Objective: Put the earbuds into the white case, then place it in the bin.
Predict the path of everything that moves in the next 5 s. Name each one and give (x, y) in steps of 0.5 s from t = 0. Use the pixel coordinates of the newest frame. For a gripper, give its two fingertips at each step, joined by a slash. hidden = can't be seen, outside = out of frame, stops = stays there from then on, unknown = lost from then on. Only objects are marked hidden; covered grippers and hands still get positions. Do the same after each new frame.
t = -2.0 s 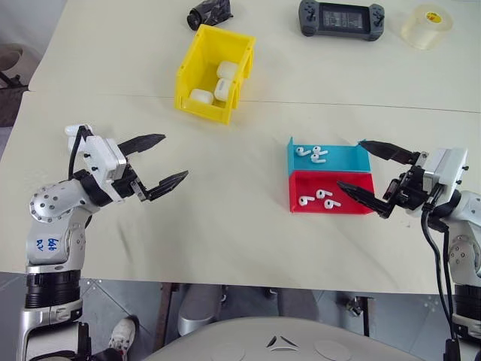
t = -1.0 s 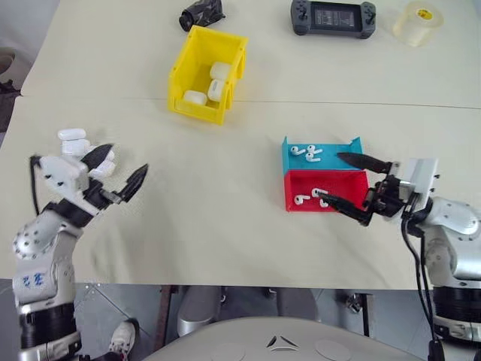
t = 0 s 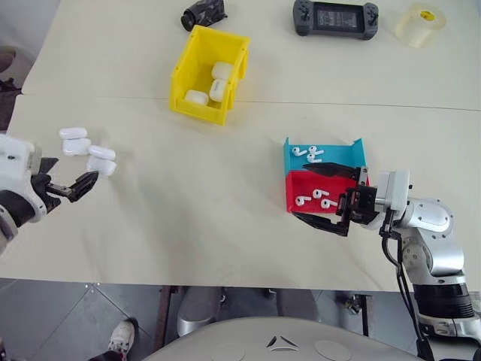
white earbud charging case: (101, 160) (98, 162) (101, 159) (118, 156) (165, 153) (252, 184) (282, 190) (283, 187) (285, 188) (287, 186) (289, 184)
left gripper: (59, 159)/(98, 172) (92, 165)/(121, 179) (93, 159)/(123, 172) (108, 156)/(136, 167) (157, 144)/(182, 169) (253, 165)/(264, 205) (287, 168)/(292, 214) (291, 165)/(295, 214) (293, 167)/(297, 215) (294, 164)/(299, 213) (295, 163)/(300, 211)
right gripper: (302, 166)/(292, 213) (295, 168)/(286, 216) (295, 167)/(284, 215) (297, 166)/(285, 214) (322, 166)/(307, 212) (392, 181)/(364, 222) (410, 200)/(384, 241) (349, 180)/(337, 221) (339, 183)/(330, 219) (335, 194)/(327, 217) (332, 198)/(324, 214)

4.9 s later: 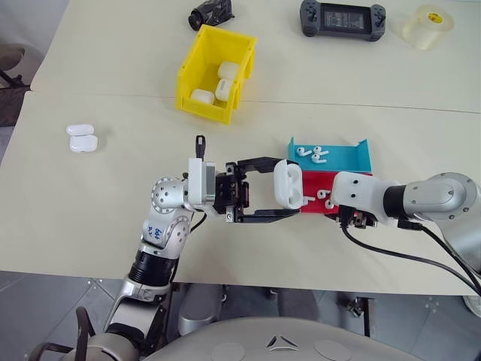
white earbud charging case: (289, 184) (288, 185) (288, 185) (289, 185) (282, 182) (279, 172) (279, 164) (278, 165) (277, 166) (277, 163) (268, 171)
white earbud: (332, 204) (330, 204) (328, 204) (327, 204) (332, 154) (309, 140) (293, 144) (290, 145) (287, 148) (285, 150) (274, 162)
left gripper: (295, 162)/(300, 211) (295, 163)/(300, 211) (295, 163)/(299, 211) (295, 163)/(300, 211) (289, 163)/(292, 208) (285, 154)/(289, 200) (285, 147)/(290, 193) (283, 148)/(290, 194) (283, 149)/(289, 196) (285, 146)/(289, 193) (279, 153)/(280, 199)
right gripper: (332, 198)/(325, 214) (329, 199)/(323, 212) (327, 200)/(321, 210) (325, 202)/(321, 208) (331, 147)/(323, 157) (308, 130)/(298, 143) (291, 133)/(282, 146) (288, 134)/(279, 147) (292, 134)/(279, 153) (305, 130)/(287, 166) (336, 135)/(311, 179)

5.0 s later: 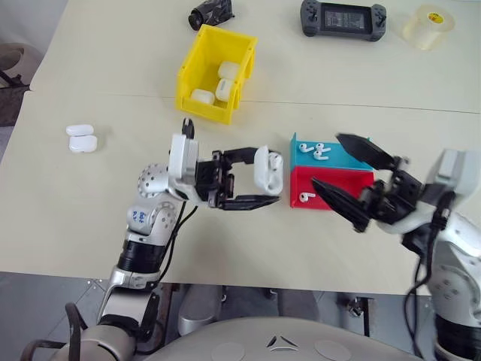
white earbud charging case: (268, 171) (259, 183) (262, 182) (264, 183) (265, 182) (265, 182) (265, 182) (264, 182) (264, 181) (269, 169) (277, 153)
white earbud: (274, 162) (265, 174) (267, 173) (268, 174) (268, 173) (268, 172) (268, 172) (268, 172) (268, 171) (273, 159) (280, 144)
white earbud: (322, 148) (316, 146) (321, 147) (322, 147) (321, 147) (322, 146) (323, 145) (324, 144) (324, 143) (316, 141) (307, 139)
left gripper: (279, 153)/(280, 199) (268, 165)/(271, 207) (270, 163)/(276, 206) (272, 164)/(278, 207) (271, 164)/(279, 206) (271, 163)/(279, 205) (271, 163)/(279, 205) (271, 163)/(278, 204) (271, 162)/(278, 204) (276, 151)/(283, 192) (282, 136)/(289, 177)
right gripper: (336, 135)/(311, 179) (389, 159)/(364, 195) (344, 127)/(327, 160) (329, 125)/(315, 155) (325, 123)/(312, 153) (322, 129)/(314, 148) (321, 131)/(314, 148) (321, 135)/(316, 148) (321, 138)/(318, 147) (315, 136)/(310, 146) (307, 133)/(299, 145)

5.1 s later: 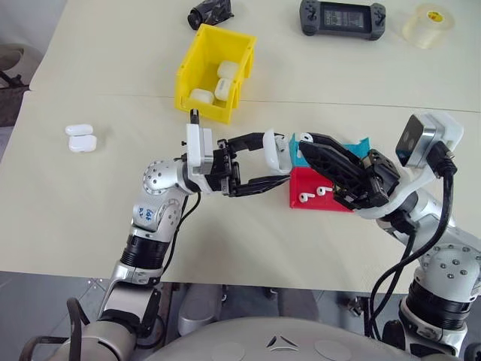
white earbud charging case: (277, 152) (279, 151) (278, 148) (277, 144) (278, 150) (280, 156) (279, 161) (278, 163) (277, 169) (275, 179) (276, 178)
white earbud: (281, 143) (282, 141) (282, 139) (280, 136) (283, 141) (285, 149) (284, 154) (283, 155) hidden hidden hidden
white earbud: (306, 139) (292, 147) (289, 152) (288, 159) (289, 165) (290, 172) (288, 175) (288, 175) (287, 180) (284, 189) hidden
left gripper: (283, 135)/(290, 177) (284, 134)/(292, 175) (284, 132)/(292, 173) (283, 129)/(291, 169) (284, 134)/(292, 174) (287, 141)/(292, 181) (285, 146)/(290, 186) (284, 147)/(289, 187) (283, 154)/(286, 192) (280, 164)/(281, 199) (281, 162)/(281, 196)
right gripper: (306, 133)/(298, 144) (294, 141)/(286, 151) (307, 143)/(297, 160) (332, 145)/(320, 173) (318, 170)/(311, 193) (287, 186)/(285, 190) (290, 180)/(289, 185) (293, 177)/(291, 182) (303, 168)/(302, 173) (319, 154)/(317, 159) (304, 162)/(302, 166)

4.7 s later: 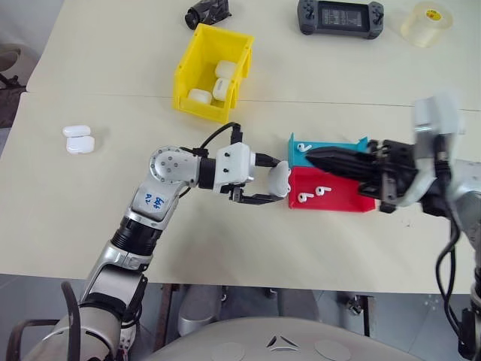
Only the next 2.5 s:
white earbud charging case: (279, 179) (275, 178) (264, 161) (244, 122) (223, 83) (217, 84)
left gripper: (285, 163)/(284, 198) (279, 161)/(279, 195) (265, 146)/(269, 177) (240, 110)/(253, 133) (215, 74)/(237, 90) (203, 55)/(234, 73)
right gripper: (307, 152)/(305, 156) (302, 168)/(300, 172) (307, 173)/(302, 181) (330, 159)/(315, 178) (352, 145)/(327, 176) (360, 140)/(331, 174)

